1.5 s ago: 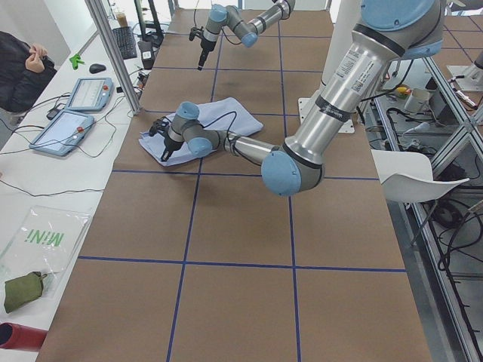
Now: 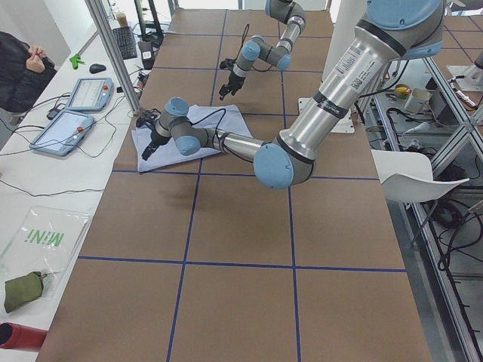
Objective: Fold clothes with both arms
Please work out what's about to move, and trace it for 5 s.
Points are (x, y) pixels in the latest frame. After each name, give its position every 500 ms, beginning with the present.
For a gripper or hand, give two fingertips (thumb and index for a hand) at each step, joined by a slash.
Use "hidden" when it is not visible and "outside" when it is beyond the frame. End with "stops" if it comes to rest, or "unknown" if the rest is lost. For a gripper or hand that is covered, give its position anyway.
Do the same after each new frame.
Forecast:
light blue shirt: (192, 135) (192, 135) (193, 135) (194, 133) (196, 132) (198, 130) (202, 127) (205, 126) stops
human hand on the left: (34, 55)/(38, 55) (33, 55)/(37, 55) (32, 56)/(36, 56) (30, 55)/(32, 54) (29, 53)/(28, 52) (28, 54)/(25, 52) stops
human hand on the right: (32, 49)/(30, 52) (32, 49)/(30, 52) (32, 49)/(29, 51) (30, 48)/(28, 50) (29, 47)/(26, 49) (27, 47)/(23, 49) stops
robot's left gripper: (145, 159)/(157, 147) (149, 160)/(160, 148) (150, 160)/(161, 149) (151, 161)/(162, 150) (152, 160)/(162, 148) (173, 144)/(181, 130) (225, 132)/(229, 115) (256, 135)/(255, 118) (262, 135)/(260, 125) (266, 133)/(264, 123) (268, 132)/(266, 124)
robot's right gripper: (222, 100)/(232, 95) (224, 109)/(234, 104) (226, 109)/(236, 104) (228, 108)/(232, 107) (230, 104)/(230, 104) (235, 89)/(235, 89) stops

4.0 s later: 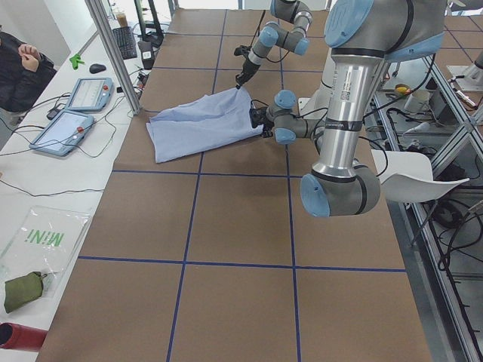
light blue shirt: (206, 126) (206, 126) (207, 125) (207, 125) (207, 125) (208, 125) (209, 124) (220, 120) (235, 115) (246, 111) (240, 112)
robot's left gripper: (262, 135)/(260, 125) (266, 133)/(264, 123) (268, 132)/(266, 124) (268, 132)/(267, 126) (267, 133)/(265, 127) (264, 133)/(263, 128) (263, 128)/(263, 128) (271, 104)/(271, 104) (283, 81)/(283, 81) (264, 89)/(264, 89) (235, 104)/(235, 104)
robot's right gripper: (238, 89)/(238, 89) (238, 89)/(238, 88) (238, 89)/(238, 88) (238, 88)/(238, 88) (238, 88)/(238, 88) (238, 88)/(238, 88) (239, 88)/(239, 88) (260, 76)/(260, 76) (277, 57)/(277, 57) (262, 63)/(262, 63) (234, 80)/(235, 80)

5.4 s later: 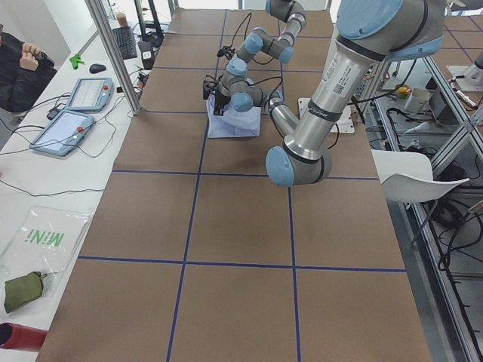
light blue shirt: (235, 113) (227, 114) stops
robot's left gripper: (215, 115)/(215, 115) (204, 125)/(204, 125) (201, 126)/(202, 121) (198, 133)/(207, 119) (195, 145)/(209, 132) (199, 165)/(213, 150) (200, 190)/(212, 172) (209, 226)/(222, 204) (228, 244)/(238, 220) (232, 255)/(242, 229) (231, 256)/(242, 230)
robot's right gripper: (219, 87)/(219, 86) (208, 91)/(208, 91) (199, 90)/(204, 84) (197, 64)/(202, 54) (211, 20)/(210, 11) outside (247, 1)/outside (244, 3)/outside stops

